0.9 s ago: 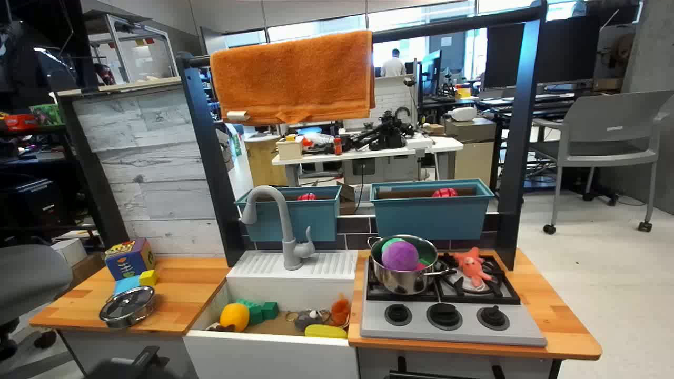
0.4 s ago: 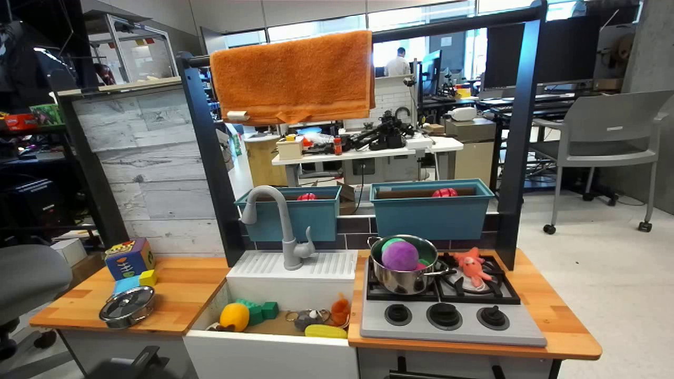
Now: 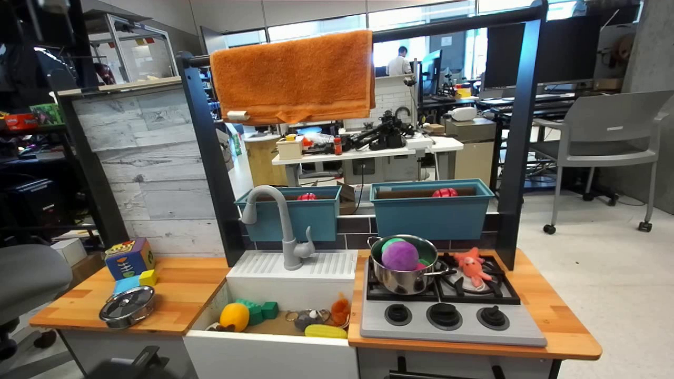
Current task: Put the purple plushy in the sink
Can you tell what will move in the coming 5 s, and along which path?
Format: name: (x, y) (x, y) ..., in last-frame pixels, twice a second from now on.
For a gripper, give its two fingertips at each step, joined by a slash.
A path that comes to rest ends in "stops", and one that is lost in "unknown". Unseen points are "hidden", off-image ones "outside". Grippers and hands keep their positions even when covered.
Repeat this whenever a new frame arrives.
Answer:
purple plush ball: (400, 258) (400, 258) (400, 258) (400, 258) (400, 258) (400, 258) (400, 258) (399, 258) (388, 233) (342, 208) (312, 240)
gripper: (58, 42)/(12, 43) (218, 83)/(178, 79) (311, 132)/(280, 116) (351, 189)/(325, 168) (381, 227)/(360, 204) (389, 260)/(374, 235) (412, 269)/(401, 244) (407, 268)/(403, 257) (397, 244)/(395, 238) (349, 214)/(347, 208) (312, 214)/(302, 201)

